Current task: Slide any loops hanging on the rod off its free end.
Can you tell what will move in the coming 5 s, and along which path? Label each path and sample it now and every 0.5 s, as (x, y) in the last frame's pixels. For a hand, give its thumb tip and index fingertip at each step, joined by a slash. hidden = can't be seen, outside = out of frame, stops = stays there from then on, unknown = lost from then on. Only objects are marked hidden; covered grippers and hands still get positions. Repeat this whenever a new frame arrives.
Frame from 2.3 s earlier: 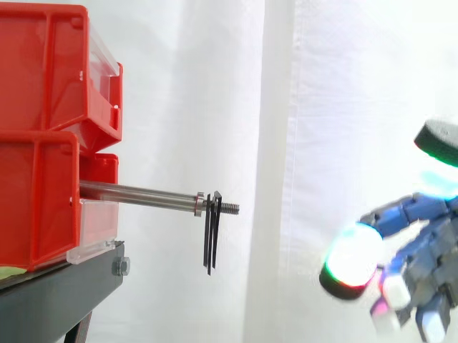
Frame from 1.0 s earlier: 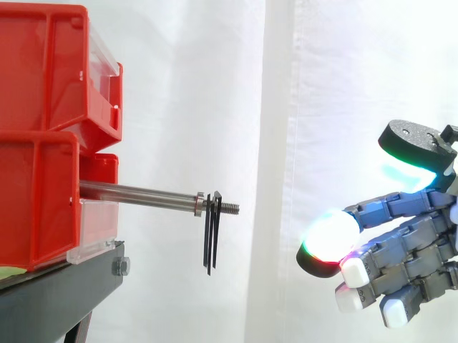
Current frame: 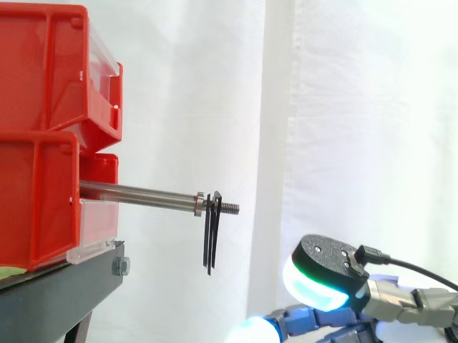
black rectangular loop: (209, 234) (209, 234) (209, 234) (210, 232) (210, 227) (211, 223) (212, 224) (212, 231) (213, 229) (213, 228) (211, 232)
black rectangular loop: (215, 231) (215, 231) (215, 231) (216, 228) (217, 224) (219, 219) stops
five-fingered robot hand: (290, 274)/(241, 342) (274, 231)/(209, 315) (258, 274)/(208, 327) (243, 301)/(204, 329) (229, 289)/(192, 306) (216, 278)/(179, 283) (212, 275)/(176, 277) (213, 278)/(179, 282) (213, 269)/(177, 276) (212, 259)/(179, 269) (214, 258)/(186, 271)

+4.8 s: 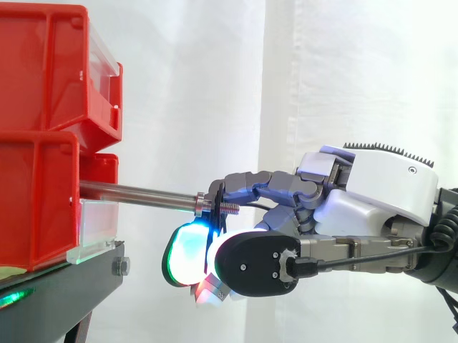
black rectangular loop: (211, 232) (211, 233) (207, 234) (203, 233) (202, 232) (208, 233) (208, 233) (209, 233) (208, 234) (203, 231) (202, 229)
black rectangular loop: (222, 219) (222, 217) (218, 213) (216, 219) (214, 218) (216, 214) (212, 206) (215, 222) (221, 224) (216, 228) (216, 218)
five-fingered robot hand: (212, 259)/(185, 272) (218, 254)/(188, 268) (220, 243)/(197, 264) (214, 246)/(201, 275) (214, 251)/(202, 276) (219, 247)/(199, 270) (222, 236)/(198, 259) (224, 253)/(201, 275) (225, 280)/(201, 299) (225, 249)/(195, 275) (223, 242)/(193, 270)

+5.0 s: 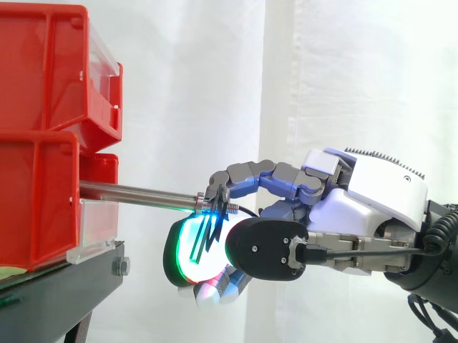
black rectangular loop: (202, 229) (203, 228) (206, 231) (209, 232) (211, 233) (211, 231) (217, 230) (231, 236) (245, 242) (263, 243) (293, 241)
black rectangular loop: (216, 218) (217, 214) (225, 222) (227, 229) (228, 233) (225, 231) (230, 233) (248, 241) (266, 249) (289, 245) (317, 233)
five-fingered robot hand: (223, 242)/(193, 270) (215, 239)/(194, 270) (224, 249)/(195, 275) (228, 257)/(198, 276) (230, 259)/(198, 276) (224, 248)/(196, 270) (224, 240)/(205, 270) (244, 246)/(226, 283) (265, 252)/(247, 296) (290, 246)/(273, 295) (317, 226)/(311, 280)

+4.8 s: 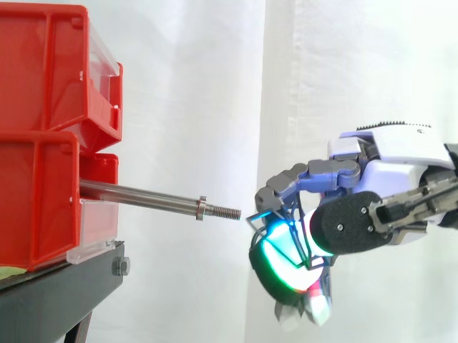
black rectangular loop: (278, 238) (315, 244) (299, 204) (291, 192) (284, 179) (281, 178) (277, 176) (265, 195) hidden hidden hidden
black rectangular loop: (307, 230) (332, 237) (309, 198) (302, 184) (294, 170) (293, 168) (286, 165) (287, 165) (286, 171) (285, 175) (293, 164)
five-fingered robot hand: (308, 230)/(293, 282) (331, 221)/(336, 277) (304, 175)/(319, 229) (299, 163)/(314, 218) (294, 150)/(309, 206) (293, 150)/(305, 203) (286, 139)/(301, 201) (285, 150)/(291, 210) (284, 153)/(288, 213) (283, 147)/(291, 211) (283, 152)/(294, 207)

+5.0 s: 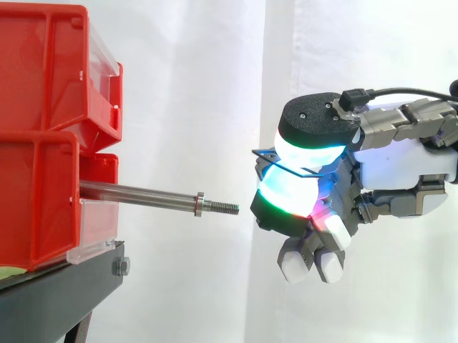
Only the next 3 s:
black rectangular loop: (293, 164) (292, 172) (331, 234) (323, 222) (318, 215) stops
five-fingered robot hand: (283, 152)/(294, 207) (287, 157)/(299, 212) (320, 217)/(337, 272) (313, 204)/(330, 259) (309, 197)/(326, 252) stops

